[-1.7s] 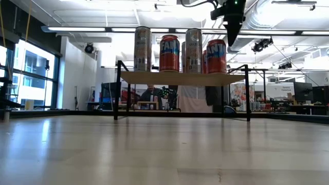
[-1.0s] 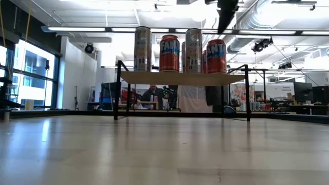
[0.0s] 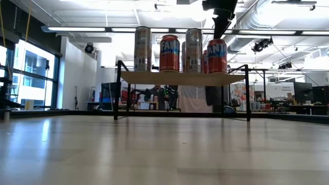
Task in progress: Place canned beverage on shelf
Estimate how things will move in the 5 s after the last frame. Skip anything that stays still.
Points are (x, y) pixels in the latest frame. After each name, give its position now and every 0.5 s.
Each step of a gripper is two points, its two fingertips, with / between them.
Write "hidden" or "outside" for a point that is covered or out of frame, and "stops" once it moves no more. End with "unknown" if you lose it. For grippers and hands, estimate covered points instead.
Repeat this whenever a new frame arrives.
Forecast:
robot's right gripper: (215, 41)/(218, 40) (213, 37)/(216, 38) (222, 40)/(224, 39) (218, 37)/(221, 35) (213, 40)/(216, 40) (211, 43)/(214, 43) (211, 40)/(213, 41) (217, 26)/(217, 30) (232, 35)/(233, 37) (240, 45)/(244, 46) (228, 51)/(233, 51)

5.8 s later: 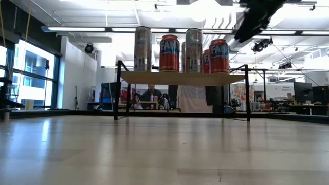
robot's left gripper: outside outside (109, 3)/outside (119, 29)/(120, 18) (109, 27)/(109, 25) (104, 42)/(104, 42) (86, 25)/(86, 25) (87, 31)/(87, 31) (91, 52)/(91, 52) (88, 42)/(88, 42) (89, 48)/(89, 48)
robot's right gripper: (233, 41)/(238, 44) (238, 21)/(237, 32) (240, 9)/(229, 24) (249, 3)/(249, 4) (248, 15)/(248, 15) (252, 38)/(252, 38) (256, 48)/(256, 48) (259, 40)/(259, 40) (252, 51)/(252, 51) (255, 46)/(255, 46) (257, 48)/(257, 48)

